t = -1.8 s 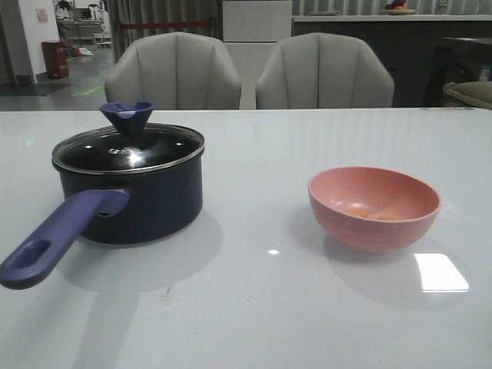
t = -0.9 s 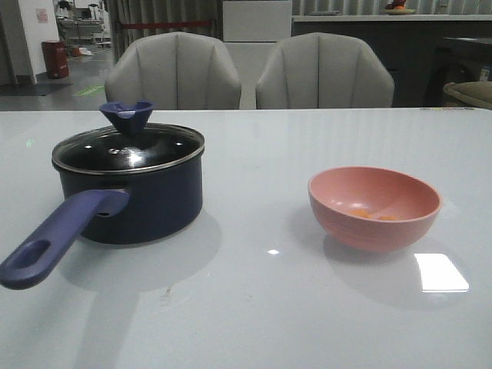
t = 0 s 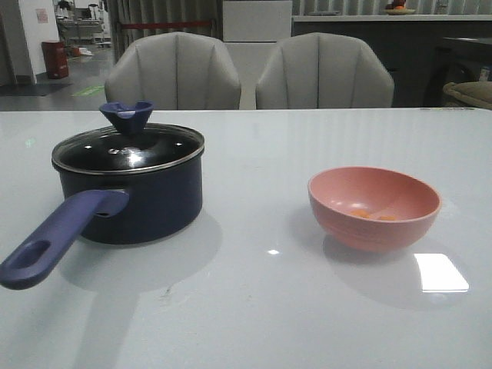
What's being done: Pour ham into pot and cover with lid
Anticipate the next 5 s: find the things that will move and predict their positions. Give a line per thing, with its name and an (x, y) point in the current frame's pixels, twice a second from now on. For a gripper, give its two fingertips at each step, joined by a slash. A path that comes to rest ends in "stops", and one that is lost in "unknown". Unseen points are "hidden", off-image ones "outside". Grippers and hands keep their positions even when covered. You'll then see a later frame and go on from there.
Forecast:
glass lid with blue knob: (128, 143) (128, 143) (128, 143) (128, 143) (128, 143) (128, 143) (128, 142) (128, 141) (62, 81) hidden (1, 208)
robot's left gripper: outside outside outside (55, 42)/(115, 29) (130, 76)/(184, 73) (132, 112)/(185, 108) (144, 122)/(182, 118) (144, 118)/(182, 114) (85, 44)/(128, 47) outside outside

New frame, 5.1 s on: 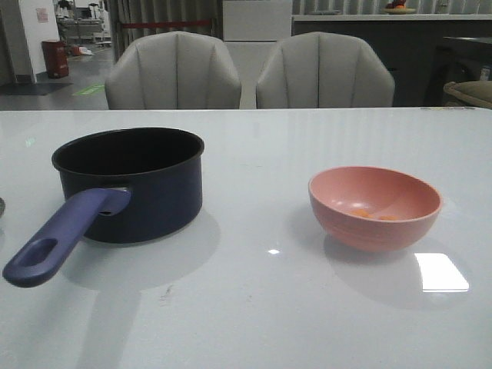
glass lid with blue knob: (1, 208) (6, 221) (12, 224) stops
pink bowl: (374, 208) (374, 208) (374, 208) (374, 208) (374, 208) (374, 208) (374, 208) (374, 208) (369, 186) (362, 158) (355, 130)
robot's left gripper: outside outside outside/(3, 157) outside outside outside outside outside stops
robot's right gripper: outside outside outside outside outside outside outside outside (449, 140)/outside (412, 200)/(440, 201) (391, 132)/(407, 134)

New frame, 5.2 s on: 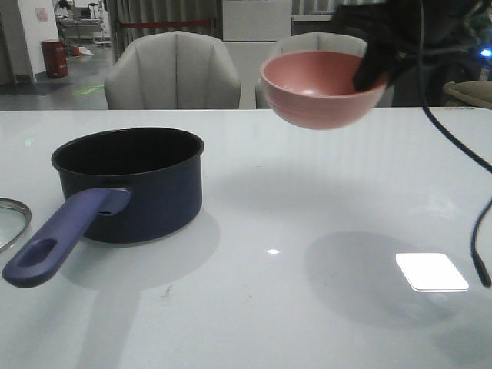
pink bowl: (324, 89) (166, 65) (126, 45) (122, 88) (129, 70) (128, 41) (190, 70) (301, 125) (361, 179) (360, 201) (359, 201)
orange ham slices: hidden (167, 78) (137, 79) (137, 134) hidden hidden hidden hidden hidden hidden hidden
robot's right gripper: (352, 81)/(366, 83) (208, 53)/(221, 54) (167, 25)/(181, 23) (127, 29)/(137, 14) (142, 70)/(151, 57) (164, 5)/(179, 1) (263, 19)/(275, 16) (403, 81)/(419, 80) (390, 172)/(405, 172) (379, 164)/(414, 165) outside

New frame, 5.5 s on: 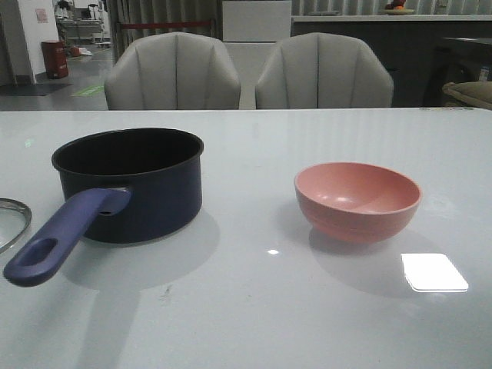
glass lid with blue knob: (12, 224) (12, 224) (12, 224) (12, 224) (12, 224) (12, 224) (12, 224) (12, 224) (12, 223) (12, 217) (15, 105)
robot's left gripper: outside outside outside outside outside outside outside/(10, 179) outside/(8, 197) outside outside outside/(24, 78)

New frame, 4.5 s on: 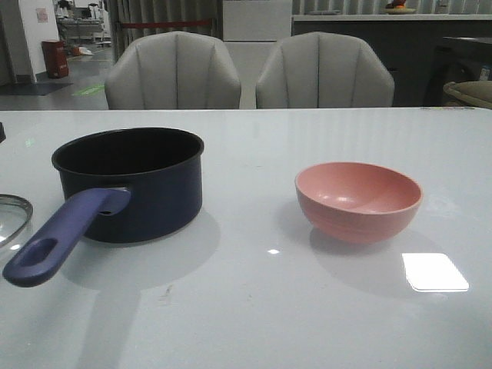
glass lid with blue knob: (12, 218) (14, 105) (108, 110) (121, 134) (125, 141) stops
robot's left gripper: outside outside/(24, 78) (118, 76)/(152, 76) (136, 102)/(168, 103) (143, 110)/(175, 111) (141, 110)/(179, 112) (132, 60)/(172, 60) outside outside outside outside

